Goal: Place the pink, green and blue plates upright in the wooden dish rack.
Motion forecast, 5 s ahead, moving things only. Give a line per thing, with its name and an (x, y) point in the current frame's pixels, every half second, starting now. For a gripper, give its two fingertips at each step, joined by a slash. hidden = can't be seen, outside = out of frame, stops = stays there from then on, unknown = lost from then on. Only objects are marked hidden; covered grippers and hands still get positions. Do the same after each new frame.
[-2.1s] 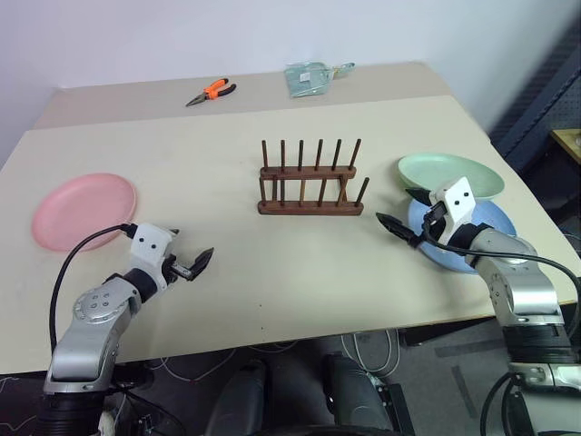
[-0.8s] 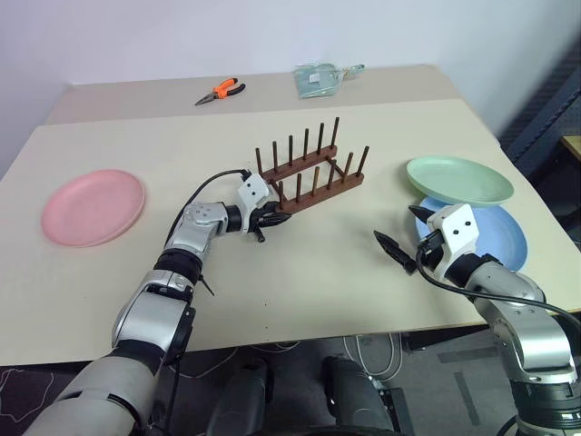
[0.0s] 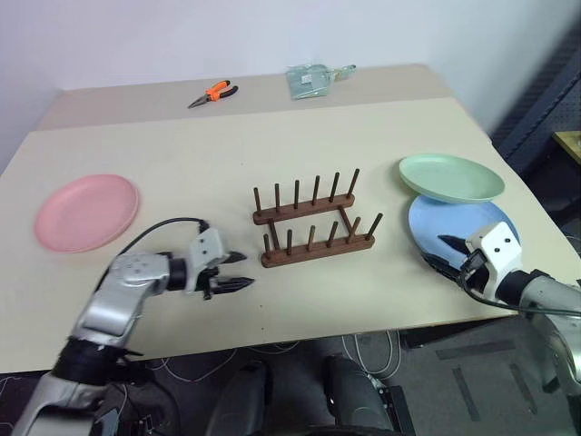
wooden dish rack: (316, 225) (326, 226) (310, 194) stops
pink plate: (86, 213) (102, 207) (94, 211) (94, 211) (106, 202) (121, 190) (168, 157) (317, 96) (364, 91) (384, 104) (375, 128)
green plate: (451, 178) (464, 185) (455, 183) (455, 183) (458, 185) stops
blue plate: (464, 233) (476, 240) (467, 237) (467, 237) (470, 239) stops
left gripper: (255, 280)/(247, 257) (294, 277)/(287, 272) (285, 232)/(279, 227) (246, 229)/(230, 223) (179, 209)/(158, 210) (139, 213)/(129, 218) (143, 187)/(140, 194) (257, 110)/(258, 117) (219, 88)/(200, 90) (216, 107)/(189, 102) (262, 165)/(241, 152)
right gripper: (421, 254)/(438, 236) (370, 262)/(376, 257) (356, 223)/(361, 219) (328, 245)/(353, 213) (323, 246)/(345, 211) (321, 243)/(343, 207) (320, 213)/(337, 195) (316, 131)/(310, 169) (339, 140)/(346, 143) (358, 133)/(370, 130) (361, 133)/(378, 129)

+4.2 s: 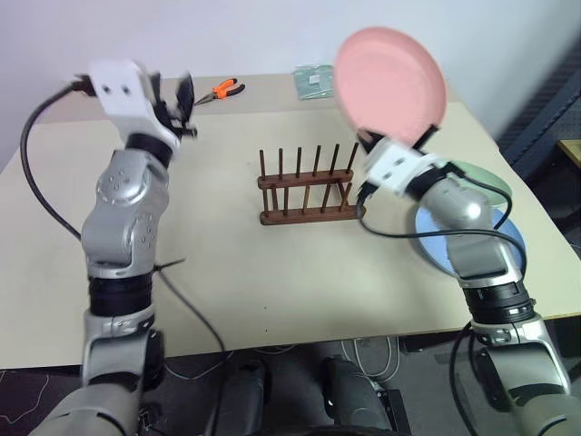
pink plate: (389, 90) (380, 114) (371, 138) (368, 157) (364, 157) stops
green plate: (458, 185) (460, 184) (461, 182) (465, 181) (468, 167) (475, 95) (401, 71) (325, 120) (323, 146) (317, 156) (316, 155)
blue plate: (470, 239) (472, 239) (473, 239) (478, 241) (475, 237) (474, 236) (476, 236) (476, 235) (476, 235) (474, 235) (478, 220)
left gripper: (189, 73)/(157, 73) (235, 130)/(210, 122) (281, 188)/(262, 172) (318, 234)/(304, 212) (317, 237)/(304, 214) (310, 235)/(296, 214) (286, 231)/(271, 213) (270, 230)/(254, 213) (275, 232)/(259, 215) (288, 236)/(274, 216) (297, 238)/(283, 218)
right gripper: (357, 133)/(365, 130) (359, 133)/(373, 129) (362, 133)/(381, 129) (380, 141)/(406, 126) (442, 167)/(451, 167) (471, 118)/(477, 122) (388, 92)/(402, 91) (315, 139)/(328, 139) (320, 141)/(348, 122) (373, 197)/(407, 172) (432, 220)/(439, 217)

